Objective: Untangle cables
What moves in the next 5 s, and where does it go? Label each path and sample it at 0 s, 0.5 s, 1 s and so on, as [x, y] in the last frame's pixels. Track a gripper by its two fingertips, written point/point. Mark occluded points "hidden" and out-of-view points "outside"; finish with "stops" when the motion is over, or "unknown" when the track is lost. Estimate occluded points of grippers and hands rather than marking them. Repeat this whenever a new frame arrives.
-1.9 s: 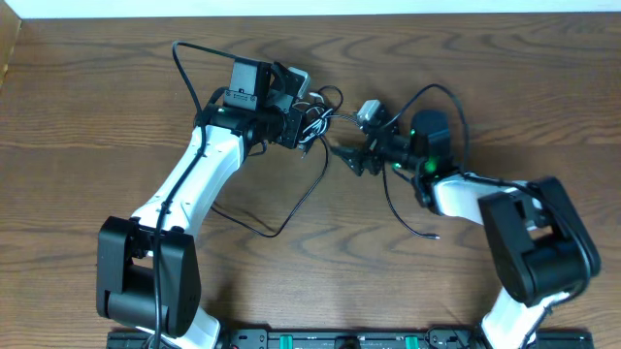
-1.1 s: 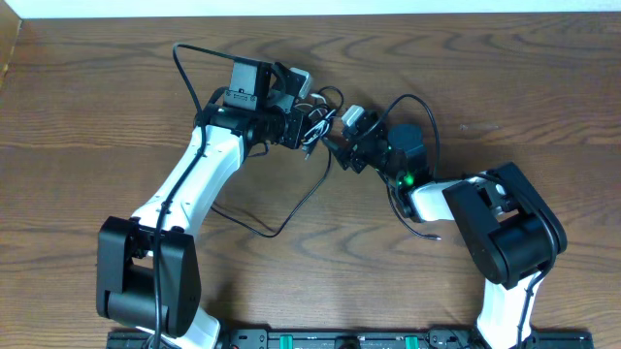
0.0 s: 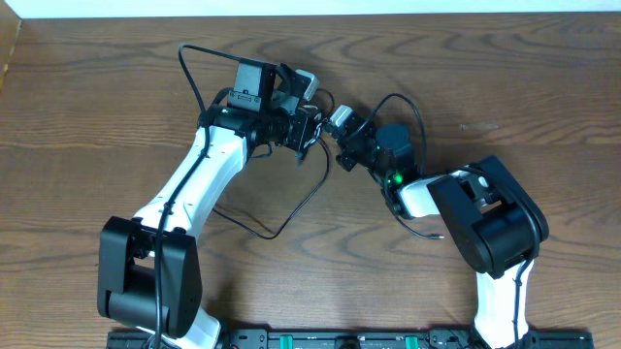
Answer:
black cable: [312, 167] [312, 167] [335, 165] [332, 171] [330, 173] [332, 170] [334, 171] [337, 173] stops
white cable: [313, 126] [315, 125] [343, 129] [352, 136] [360, 137] [368, 129] [374, 128] [381, 128] [387, 127] stops
left gripper: [318, 125]/[315, 134] [318, 125]/[315, 134] [317, 123]/[314, 132] [320, 126]/[317, 134] [331, 134]/[328, 141] [354, 152]/[351, 157] [352, 149]/[349, 154] [350, 145]/[347, 152] [347, 142]/[345, 149] [352, 129]/[347, 143] [356, 117]/[349, 136]
right gripper: [326, 134]/[325, 122] [323, 127]/[324, 122] [363, 101]/[364, 96] [365, 109]/[366, 104] [367, 108]/[368, 103] [368, 93]/[369, 88] [379, 99]/[379, 92] [390, 105]/[389, 97] [402, 111]/[399, 101] [404, 122]/[403, 108] [406, 133]/[407, 115]

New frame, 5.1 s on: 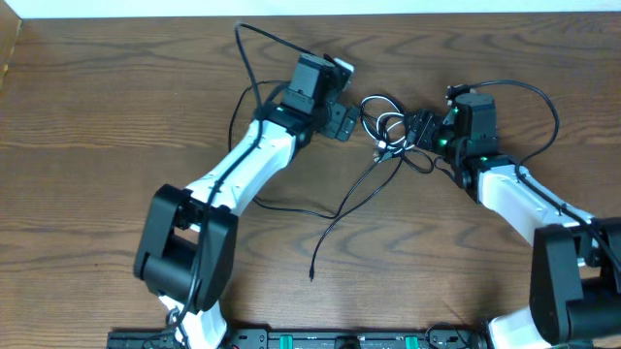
black cable: [340, 174] [340, 174] [340, 174] [340, 174] [340, 174] [338, 173] [337, 172] [336, 171] [335, 166] [335, 162] [325, 149]
white cable: [387, 127] [387, 127] [387, 127] [387, 127] [384, 127] [385, 127] [384, 125] [384, 124] [382, 124] [380, 124] [372, 125]
left gripper: [357, 114]/[349, 135] [363, 107]/[358, 127] [368, 105]/[364, 126] [371, 109]/[365, 131] [369, 111]/[364, 123] [367, 111]/[364, 119] [367, 111]/[364, 119] [364, 110]/[361, 118] [349, 104]/[347, 112] [334, 98]/[333, 106] [281, 78]/[279, 85]
right gripper: [407, 135]/[408, 116] [406, 135]/[408, 116] [407, 137]/[409, 117] [409, 139]/[411, 118] [396, 143]/[399, 121] [396, 146]/[400, 129] [394, 143]/[397, 131] [394, 142]/[395, 134] [392, 143]/[393, 135] stops

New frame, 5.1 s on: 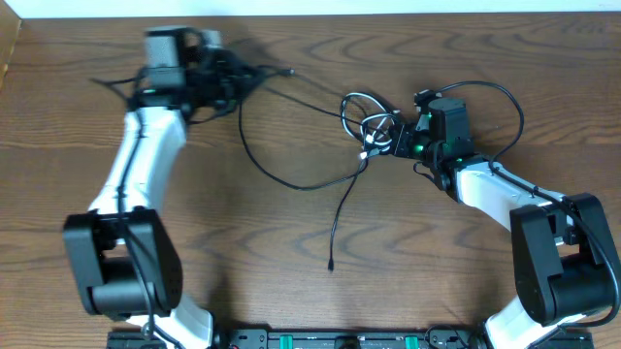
black cable: [321, 145] [296, 142] [282, 157] [284, 170] [285, 181] [283, 184] [283, 184] [283, 184] [283, 178] [290, 182] [290, 182]
white cable: [370, 125] [371, 130] [343, 134] [339, 140] [333, 145] [321, 149] [321, 149] [319, 148] [319, 139] [331, 143] [331, 143]
left gripper: [266, 72]/[263, 79] [179, 109]/[177, 114] [165, 142]/[164, 146] [196, 134]/[199, 146] [228, 128]/[234, 147] [259, 128]/[266, 151] [265, 129]/[271, 151] [278, 130]/[282, 153] [305, 136]/[305, 156] [303, 142]/[298, 155] [295, 150]/[289, 164]
right gripper: [389, 142]/[390, 135] [388, 142]/[389, 135] [398, 145]/[397, 131] [389, 145]/[384, 126] [381, 147]/[372, 124] [376, 161]/[358, 138] [351, 166]/[348, 143] [328, 169]/[338, 146] [333, 145]/[336, 141] [345, 148]/[346, 142] [345, 157]/[348, 133]

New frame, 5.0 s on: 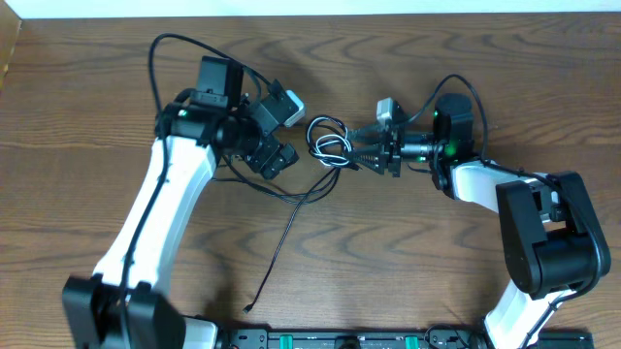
black cable: [290, 182] [290, 182] [290, 182] [290, 182] [290, 183] [291, 183] [293, 179] [296, 173] [298, 170] [294, 166] [288, 162]
white cable: [331, 143] [331, 144] [332, 145] [332, 145] [332, 147] [332, 147] [333, 140] [336, 129] [334, 125] [327, 119] [328, 114]
left gripper: [295, 150]/[289, 164] [314, 157]/[307, 173] [316, 157]/[309, 173] [319, 158]/[313, 176] [325, 156]/[320, 174] [328, 152]/[325, 165] [327, 146]/[325, 153] [326, 136]/[324, 142] [327, 129]/[324, 136] [329, 110]/[326, 116] [343, 82]/[340, 87]
right gripper: [345, 157]/[348, 133] [349, 145]/[365, 122] [367, 134]/[388, 119] [376, 129]/[398, 119] [378, 127]/[398, 119] [379, 127]/[398, 119] [378, 125]/[396, 116] [372, 116]/[384, 103] [356, 113]/[364, 98] [334, 130]/[342, 115] [331, 135]/[338, 121]

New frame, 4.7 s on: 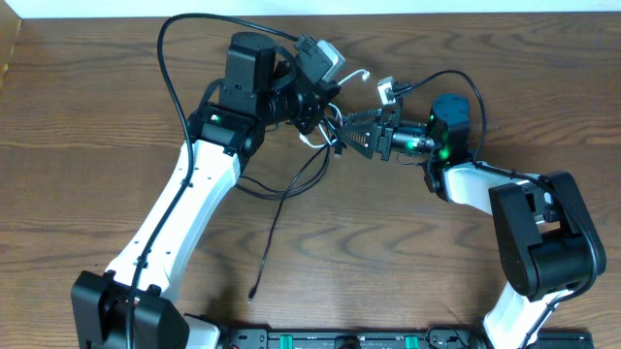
black cable: [291, 167] [285, 159] [291, 145] [287, 156] [287, 167] stops
white cable: [329, 114] [327, 113] [334, 114] [328, 137] [329, 160] [326, 163] stops
left gripper: [338, 89]/[335, 95] [346, 77]/[343, 82] [350, 80]/[347, 85] [330, 106]/[324, 123] [319, 128]/[312, 149] [315, 141]/[305, 162] [310, 153]/[299, 175] [308, 156]/[297, 178] [306, 151]/[298, 174] [305, 147]/[300, 170] [307, 152]/[294, 175]
right gripper: [334, 132]/[343, 117] [329, 137]/[336, 123] [323, 139]/[327, 130] [326, 128]/[329, 123] [331, 127]/[334, 120] [330, 136]/[338, 124] [330, 146]/[342, 127] [331, 146]/[347, 128] [333, 140]/[352, 125] [336, 135]/[358, 123] [336, 135]/[358, 123]

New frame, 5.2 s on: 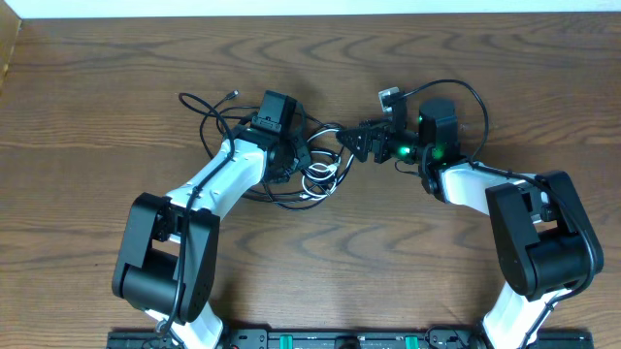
black cable: [283, 165] [283, 165] [283, 164] [279, 159] [279, 146] [285, 132] [295, 127] [297, 142] [293, 151] [296, 151] [302, 147]
white cable: [323, 166] [323, 166] [322, 166] [318, 160] [319, 142] [328, 118] [339, 104] [340, 118] [337, 129] [344, 134] [352, 133]
left gripper: [309, 153]/[292, 176] [309, 156]/[296, 174] [306, 161]/[300, 170] [304, 152]/[300, 158] [308, 134]/[305, 140] [330, 100]/[328, 106] [341, 82]/[339, 88] [333, 103]/[332, 110] [330, 125]/[329, 131] [337, 136]/[336, 142] [344, 139]/[343, 144]
right gripper: [336, 135]/[358, 123] [336, 135]/[358, 123] [336, 135]/[358, 123] [335, 136]/[356, 123] [329, 137]/[347, 121] [314, 141]/[332, 125] [326, 135]/[337, 119] [346, 117]/[356, 102] [343, 116]/[354, 98] [342, 111]/[349, 98] [345, 103]/[347, 99]

